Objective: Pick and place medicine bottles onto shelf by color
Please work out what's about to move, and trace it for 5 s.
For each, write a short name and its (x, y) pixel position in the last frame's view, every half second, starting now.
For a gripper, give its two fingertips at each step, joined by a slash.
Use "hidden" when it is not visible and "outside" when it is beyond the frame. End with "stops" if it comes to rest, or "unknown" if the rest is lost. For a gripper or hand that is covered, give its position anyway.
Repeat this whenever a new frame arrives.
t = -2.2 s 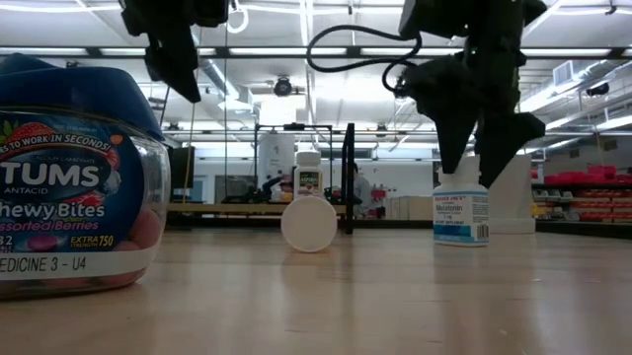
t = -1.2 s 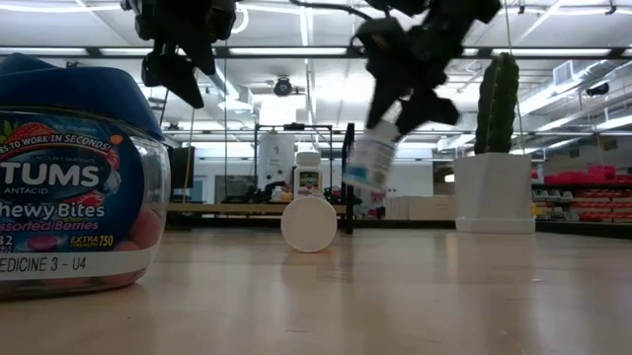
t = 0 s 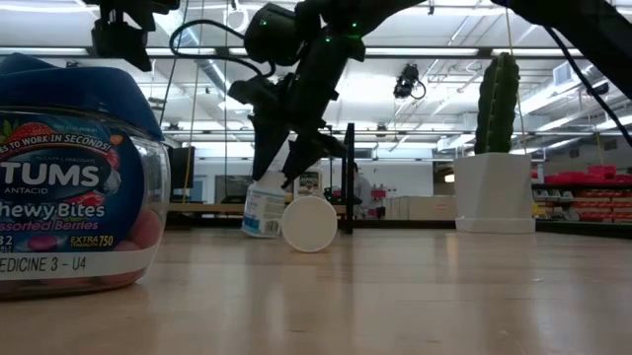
robot's left gripper: (149, 71)/(152, 32) (152, 72)/(150, 37) (208, 92)/(208, 75) (249, 157)/(254, 145) (258, 175)/(261, 169) (257, 181)/(259, 178) (257, 181)/(258, 179) (251, 183)/(251, 181) stops
robot's right gripper: (260, 181)/(281, 189) (255, 143)/(284, 160) (311, 28)/(335, 56) outside/(383, 2) outside/(397, 10) stops

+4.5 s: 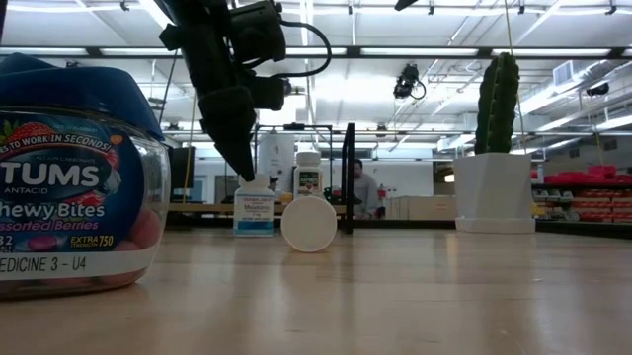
white melatonin bottle with blue label: (254, 205) (254, 205) (254, 205) (254, 205) (256, 205) (260, 199) (267, 185) (275, 171) (261, 160) (266, 156) (267, 177)
robot's left gripper: (250, 184)/(251, 181) (250, 184)/(252, 181) (248, 184)/(251, 181) (247, 185)/(252, 181) (255, 182)/(260, 177) (256, 183)/(263, 180) (256, 184)/(261, 182) (274, 156)/(280, 153) (255, 140)/(260, 138) (259, 143)/(269, 142) (263, 161)/(270, 160)

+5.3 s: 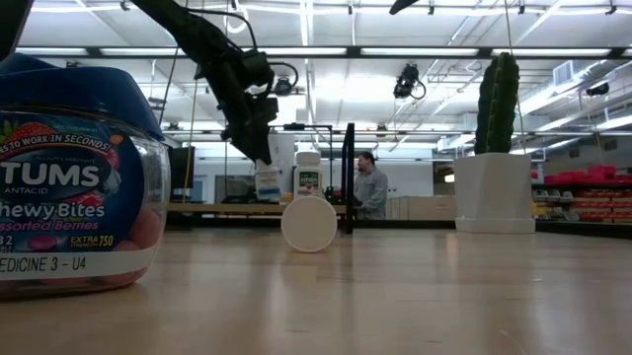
robot's left gripper: (261, 164)/(269, 163) (264, 167)/(270, 167) (263, 167)/(271, 167) (266, 165)/(274, 164) (257, 131)/(266, 127) (193, 79)/(199, 59) outside outside outside outside outside
robot's right gripper: outside/(391, 13) outside/(390, 13) outside/(390, 13) outside/(390, 12) outside/(393, 15) outside/(414, 20) outside/(418, 1) outside outside outside outside

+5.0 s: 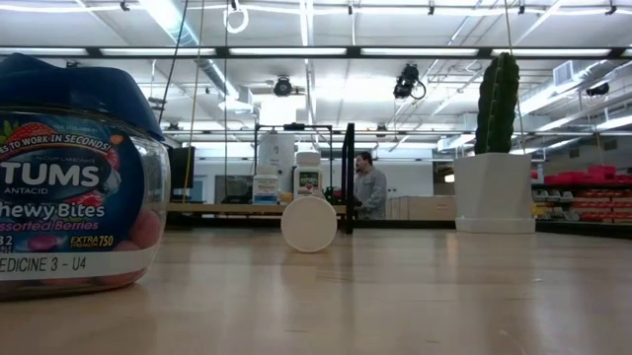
yellow vitamin bottle: hidden hidden hidden (77, 132) (173, 135) (213, 146) (237, 151) (247, 162) stops
robot's left gripper: outside outside outside (47, 96)/(44, 79) (181, 101)/(178, 88) (210, 124)/(212, 119) (237, 122)/(236, 117) (246, 144)/(245, 140) (250, 144)/(251, 141) (251, 142)/(253, 137) (256, 105)/(263, 98)
robot's right gripper: outside outside outside outside outside outside outside/(446, 11) stops

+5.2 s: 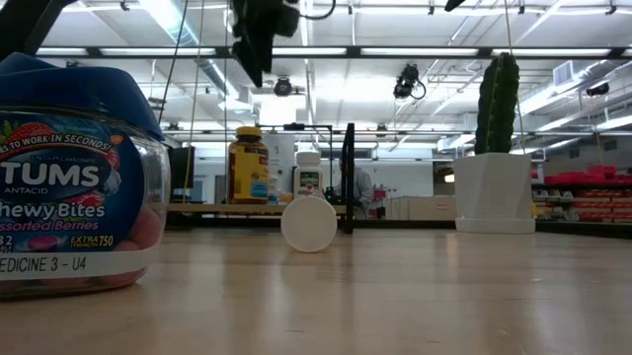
Tums jar with blue lid: (57, 177) (57, 177) (57, 177) (57, 177) (57, 177) (57, 177) (60, 177) (66, 177) (80, 172) (141, 133) (193, 109)
robot's left gripper: (260, 86)/(267, 73) (257, 28)/outside outside (133, 22)/outside (107, 55)/outside (99, 142)/(69, 92) (65, 141)/(32, 99) (66, 139)/(39, 99) (88, 136)/(76, 112) (147, 103)/(142, 92) (188, 90)/(187, 83)
robot's right gripper: outside/(448, 10) outside/(461, 4) outside outside outside outside outside outside outside outside outside

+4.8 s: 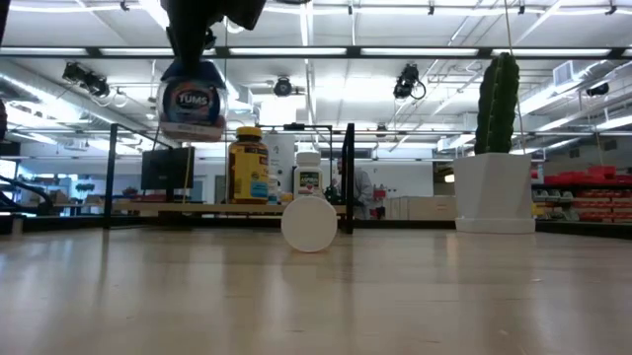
Tums jar with blue lid: (193, 101) (194, 123) (202, 157) (216, 173) (219, 179) stops
robot's left gripper: (187, 84)/(188, 73) (188, 109)/(191, 105) (203, 143)/(208, 142) (214, 161)/(220, 160) (215, 169)/(222, 168) (216, 169)/(225, 168) (211, 168)/(222, 167) (205, 146)/(217, 143) (234, 99)/(248, 89) (325, 8)/outside (318, 59)/(315, 37)
robot's right gripper: outside outside/(466, 4) (410, 15)/(431, 31) (413, 35)/(435, 48) (413, 37)/(436, 49) (413, 36)/(435, 48) (413, 34)/(435, 47) (412, 32)/(434, 45) (414, 23)/(430, 41) outside/(443, 12) outside

